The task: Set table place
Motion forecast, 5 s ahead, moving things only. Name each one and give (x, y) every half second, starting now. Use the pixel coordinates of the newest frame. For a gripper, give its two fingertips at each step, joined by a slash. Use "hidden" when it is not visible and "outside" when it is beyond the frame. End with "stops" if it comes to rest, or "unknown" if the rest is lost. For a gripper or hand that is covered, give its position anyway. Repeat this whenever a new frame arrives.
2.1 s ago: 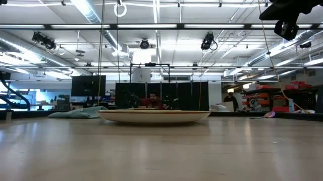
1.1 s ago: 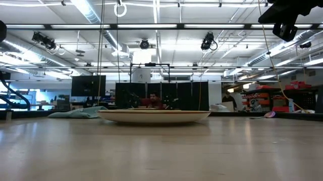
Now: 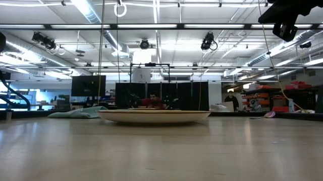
red and white patterned bowl: hidden hidden hidden hidden hidden (133, 17) (157, 63) (156, 84) (154, 96) (155, 99) (153, 101)
robot's left gripper: outside outside outside outside outside (118, 26)/(119, 26) (141, 69)/(142, 69) (139, 88)/(140, 88) (137, 101)/(138, 101) (139, 101)/(140, 101) (134, 104)/(135, 103)

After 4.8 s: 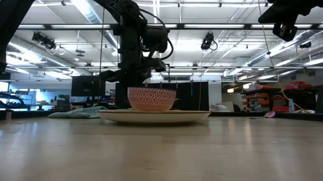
robot's left gripper: (133, 102)/(134, 102) (130, 105)/(131, 105) (136, 109)/(138, 108) (133, 109)/(137, 109) (132, 109)/(138, 109) (133, 103)/(140, 101) (125, 71)/(132, 69) (108, 12)/(113, 5) outside outside outside
robot's right gripper: (259, 22)/(259, 23) (259, 22)/(259, 23) (259, 22)/(259, 23) (259, 22)/(259, 23) (259, 22)/(259, 23) (259, 22)/(259, 23) (259, 22)/(259, 23) (259, 22)/(258, 24) (259, 22)/(258, 23) (259, 22)/(259, 24) (270, 14)/(270, 16)

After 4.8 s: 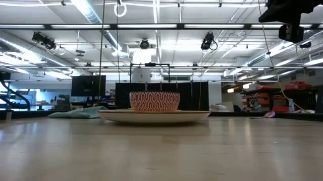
robot's right gripper: (260, 22)/(260, 23) outside outside outside outside outside outside outside outside outside outside

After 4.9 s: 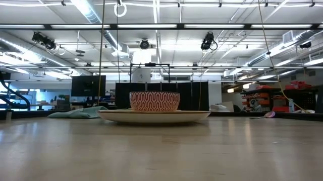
robot's left gripper: outside outside outside outside outside outside outside (263, 28)/(274, 10) (317, 68)/outside (310, 104)/outside (294, 146)/(320, 139)
robot's right gripper: outside outside outside outside outside outside outside (283, 10)/(284, 11) (277, 15)/(278, 16) stops

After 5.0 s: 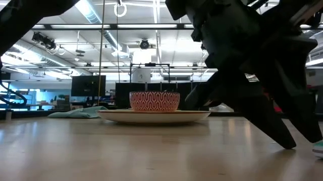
fork with green and white handle: (319, 150) (317, 149) (315, 149) (311, 148) (280, 138) (239, 138) (235, 139) (238, 134) stops
robot's left gripper: (294, 146)/(320, 139) outside outside (295, 169)/(315, 167) (222, 174)/(232, 174) (182, 167)/(193, 168) (194, 161)/(201, 161) (205, 124)/(205, 124) (195, 123)/(198, 123) (238, 102)/(246, 99) (236, 101)/(253, 96)
robot's right gripper: (276, 16)/(277, 17) (276, 16)/(276, 17) (276, 18)/(276, 18) (277, 18)/(277, 19) (279, 18)/(279, 19) (282, 19)/(282, 20) (282, 20)/(282, 21) (283, 22)/(283, 23) (285, 25)/(285, 26) stops

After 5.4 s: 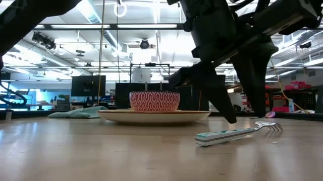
fork with green and white handle: (239, 133) (239, 133) (238, 133) (238, 132) hidden hidden hidden (86, 28) (84, 71) (77, 90) (71, 108)
robot's left gripper: (233, 120)/(260, 114) (238, 138)/(270, 133) (232, 145)/(238, 145) (260, 102)/(261, 102) outside outside outside (86, 31)/(86, 31) (92, 78)/(92, 77) (84, 102)/(84, 102) (77, 109)/(78, 108)

